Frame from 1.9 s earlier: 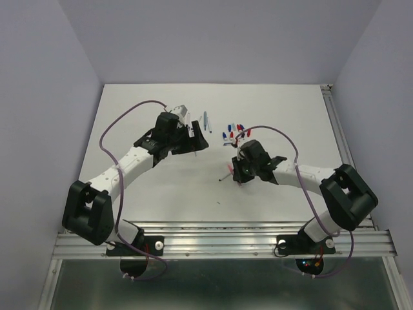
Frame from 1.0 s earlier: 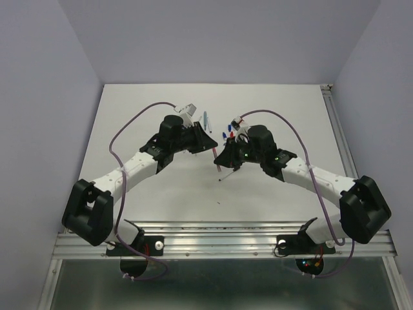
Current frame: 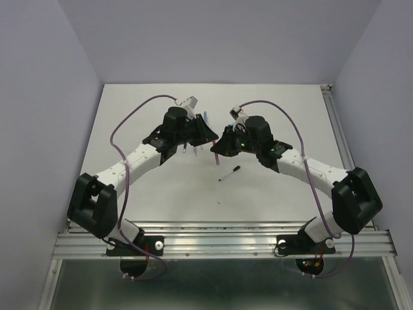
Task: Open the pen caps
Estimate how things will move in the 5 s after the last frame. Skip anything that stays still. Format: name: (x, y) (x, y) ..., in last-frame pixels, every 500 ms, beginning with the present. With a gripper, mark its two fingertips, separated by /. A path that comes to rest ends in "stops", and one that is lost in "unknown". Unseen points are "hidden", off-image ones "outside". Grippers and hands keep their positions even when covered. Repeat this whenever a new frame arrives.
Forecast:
pink highlighter body: (216, 153) (216, 175) (234, 156) (222, 147) (210, 145) (204, 148) (202, 150) (202, 150) (202, 150) hidden (202, 150)
pink highlighter cap: (214, 141) (192, 107) (188, 141) (190, 148) (192, 150) (202, 145) (219, 145) (228, 148) hidden hidden hidden
robot's left gripper: (214, 135)/(216, 135) (184, 87)/(186, 86) (188, 140)/(190, 139) (192, 146)/(194, 145) (188, 149)/(190, 148) (194, 147)/(196, 146) (220, 143)/(223, 143) (225, 146)/(229, 146) (220, 150)/(238, 151) (224, 161)/(242, 166) (224, 171)/(233, 175)
robot's right gripper: (210, 151)/(211, 151) (206, 184)/(207, 183) (232, 153)/(233, 153) (220, 146)/(222, 146) (205, 145)/(209, 145) (203, 137)/(218, 136) (244, 125)/(264, 131) (248, 135)/(269, 142) (250, 136)/(270, 143) (251, 145)/(272, 151) (252, 146)/(273, 151)

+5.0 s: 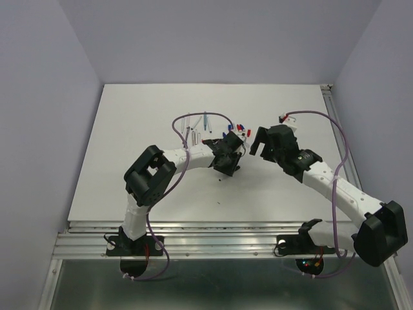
thin white pen body: (228, 174) (228, 176) (234, 163) (237, 158) (238, 156) (238, 155) (237, 149) (229, 173) (216, 158) (210, 148) (207, 144)
black pen cap: (237, 169) hidden (242, 148) (242, 147) (243, 145) (243, 144) (241, 138) hidden hidden hidden (241, 146)
robot's left gripper: (225, 172)/(232, 175) (228, 174)/(228, 174) (236, 157)/(236, 157) (239, 157)/(239, 157) (240, 156)/(240, 156) (236, 151)/(245, 154) (242, 147)/(242, 147) (234, 179)/(234, 179) (209, 142)/(209, 142) (205, 139)/(205, 139) (206, 142)/(208, 142)
robot's right gripper: (252, 146)/(273, 152) (259, 145)/(279, 153) (243, 141)/(259, 146) (237, 140)/(249, 144) (241, 140)/(244, 141) (240, 137)/(241, 137) (242, 132)/(244, 133) (278, 77)/(280, 79) (250, 114)/(252, 114) (238, 133)/(240, 133) (237, 140)/(239, 141)

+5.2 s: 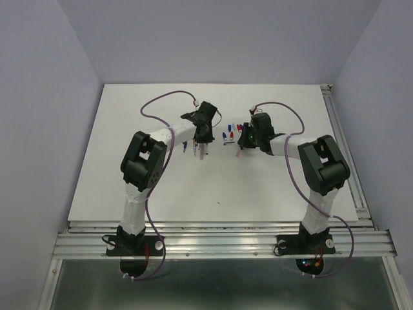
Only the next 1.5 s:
robot's left gripper: (206, 142)/(209, 142) (204, 138)/(217, 137) (173, 106)/(196, 99) (133, 129)/(152, 114)
robot's right gripper: (237, 142)/(240, 142) (236, 141)/(244, 142) (245, 115)/(265, 117) (280, 109)/(302, 119)

